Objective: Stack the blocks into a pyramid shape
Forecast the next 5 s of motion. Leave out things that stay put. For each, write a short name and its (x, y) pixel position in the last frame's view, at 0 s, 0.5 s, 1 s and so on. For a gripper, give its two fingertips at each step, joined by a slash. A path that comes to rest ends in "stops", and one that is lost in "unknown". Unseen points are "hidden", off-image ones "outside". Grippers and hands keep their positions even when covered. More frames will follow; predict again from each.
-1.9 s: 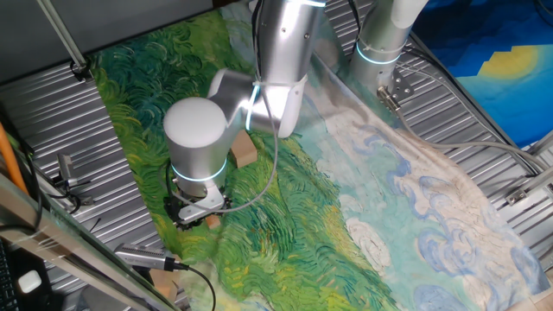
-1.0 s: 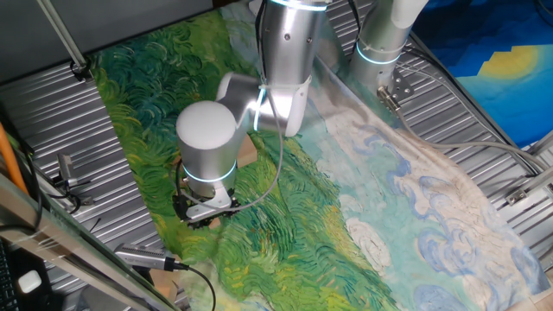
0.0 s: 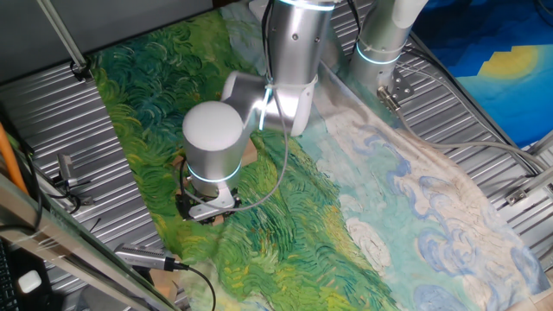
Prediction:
wooden cylinder block: (217, 219) (223, 201) (237, 175) (251, 148) (246, 143) (241, 139) (238, 136) stops
gripper: (223, 219)/(213, 223) (228, 204)/(218, 207) (246, 175)/(236, 178) (254, 147)/(245, 151) (246, 143)/(237, 147) (244, 135)/(235, 139) (241, 137)/(233, 141) (241, 137)/(233, 140) (242, 136)/(230, 141) (248, 132)/(229, 140) (254, 136)/(228, 147)

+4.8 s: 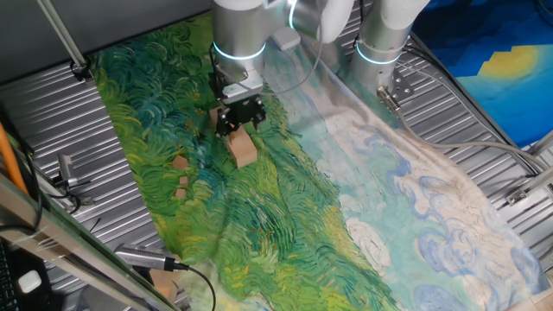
gripper: (253, 129)/(230, 139) (248, 154)/(222, 165) (233, 173)/(214, 180) (210, 187)/(209, 188) (206, 183)/(206, 183) (199, 174)/(199, 174) (197, 170)/(193, 172) (197, 166)/(190, 170) stops

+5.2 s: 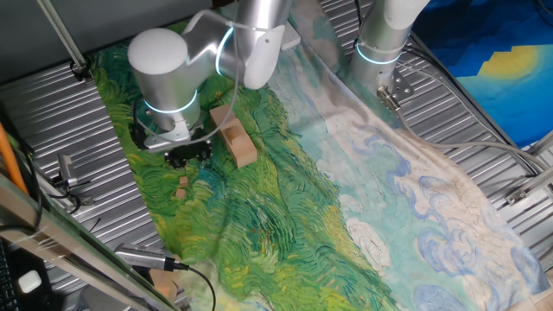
larger wooden cube: hidden hidden hidden (180, 163) (180, 163) (180, 163) (181, 163) (180, 164) (179, 159) (187, 148) (198, 133)
gripper: (201, 165)/(187, 169) (195, 160)/(181, 165) (191, 154)/(179, 161) (190, 153)/(174, 165) (188, 155)/(171, 167) (189, 158)/(172, 171) (187, 161)/(175, 170) (185, 163)/(177, 169) (184, 159)/(176, 164) (185, 144)/(177, 149) (201, 133)/(193, 138)

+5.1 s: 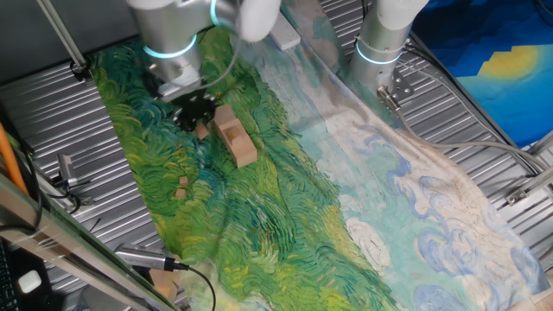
larger wooden cube: (200, 130) (211, 126) (221, 122) (229, 119) stops
gripper: (206, 130)/(197, 135) (219, 124)/(210, 128) (232, 120)/(224, 124) (235, 121)/(226, 124) (234, 124)/(225, 127) stops

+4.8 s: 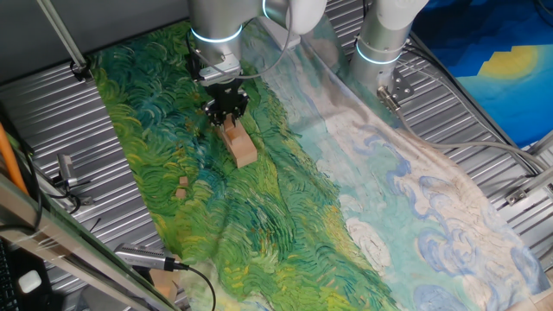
gripper: (233, 126)/(225, 129) (233, 126)/(225, 129) (233, 126)/(225, 129) (233, 129)/(222, 134) (238, 125)/(219, 133) (237, 121)/(217, 129) (218, 122)/(197, 131) (193, 134)/(183, 137) (181, 151)/(181, 151) (179, 167)/(178, 167) (184, 173)/(173, 176)

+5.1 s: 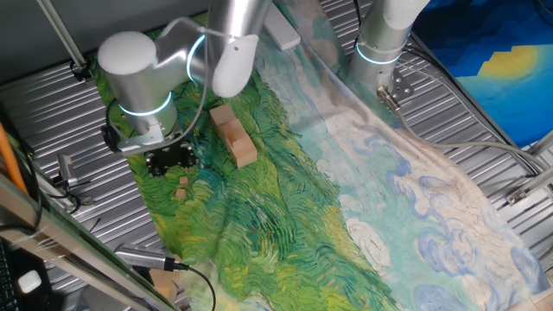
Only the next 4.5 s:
small wooden cube: (183, 181) (183, 181) (183, 181) (183, 181) (181, 182) (181, 174) (197, 153) (216, 128) (225, 118) (230, 117)
gripper: (187, 173)/(171, 178) (194, 176)/(165, 184) (191, 178)/(171, 185) (192, 178)/(172, 184) (186, 181)/(179, 182) (184, 175)/(178, 176) (199, 152)/(193, 154) (223, 127)/(217, 129) (234, 122)/(228, 123) (234, 124)/(228, 126)

